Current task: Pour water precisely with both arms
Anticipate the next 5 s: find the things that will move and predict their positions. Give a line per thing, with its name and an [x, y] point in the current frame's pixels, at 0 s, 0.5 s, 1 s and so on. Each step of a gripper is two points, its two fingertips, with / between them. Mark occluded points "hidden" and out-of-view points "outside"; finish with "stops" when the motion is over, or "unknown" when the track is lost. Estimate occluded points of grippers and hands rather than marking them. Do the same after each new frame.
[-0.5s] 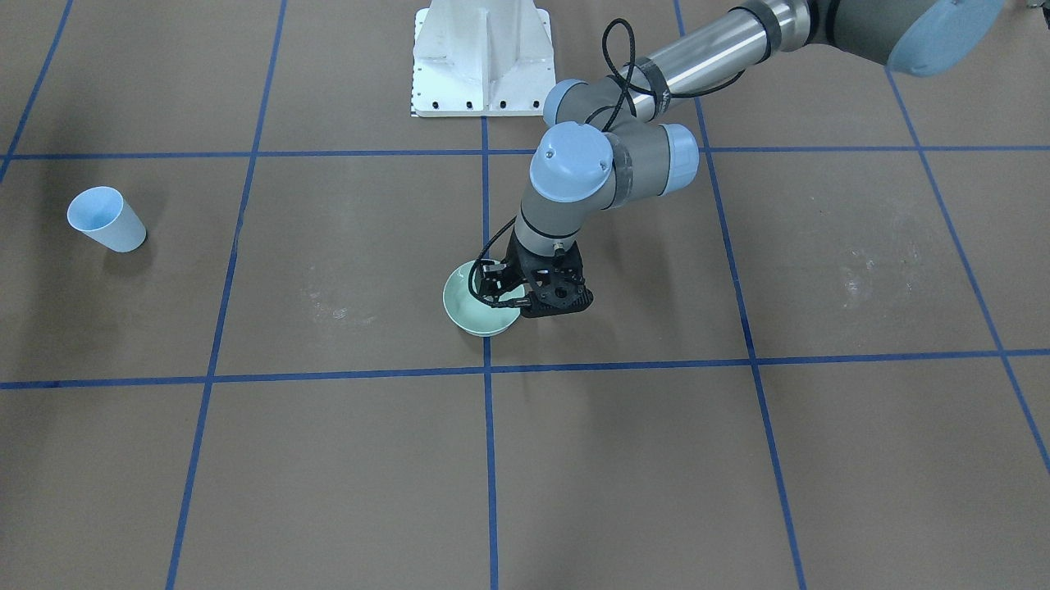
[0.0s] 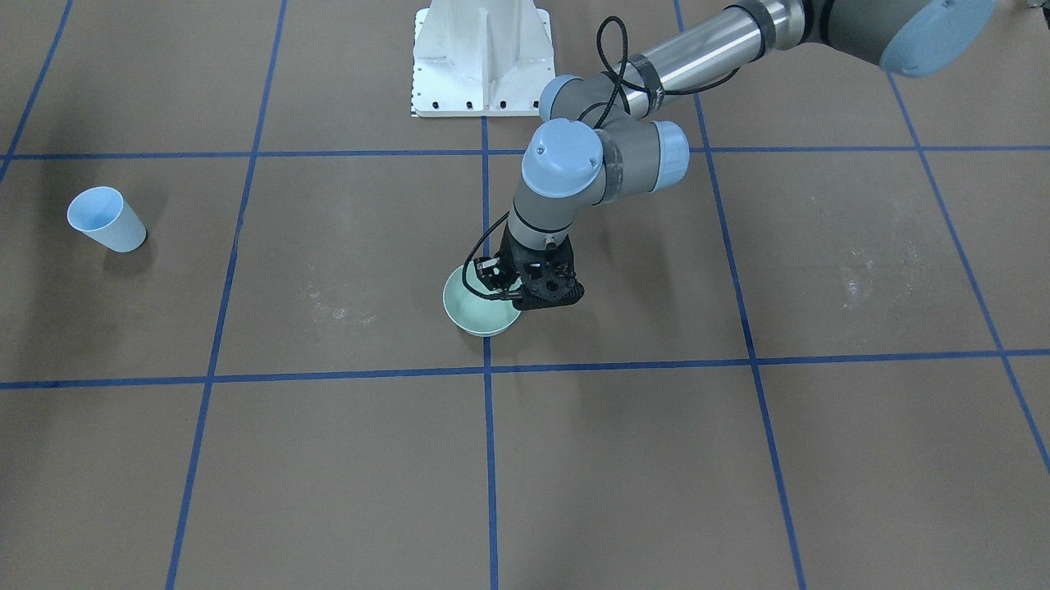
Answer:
pale green bowl: [482, 298] [569, 284] [655, 270] [740, 256] [782, 257] [824, 258] [845, 258] stops
robot's left gripper: [520, 292]/[504, 294] [521, 293]/[520, 293] [603, 282]/[602, 282] [769, 255]/[768, 255] [846, 246]/[844, 246] [868, 260]/[867, 260] [879, 257]/[874, 257] [924, 262]/[874, 260] [988, 280]/[923, 275] outside outside

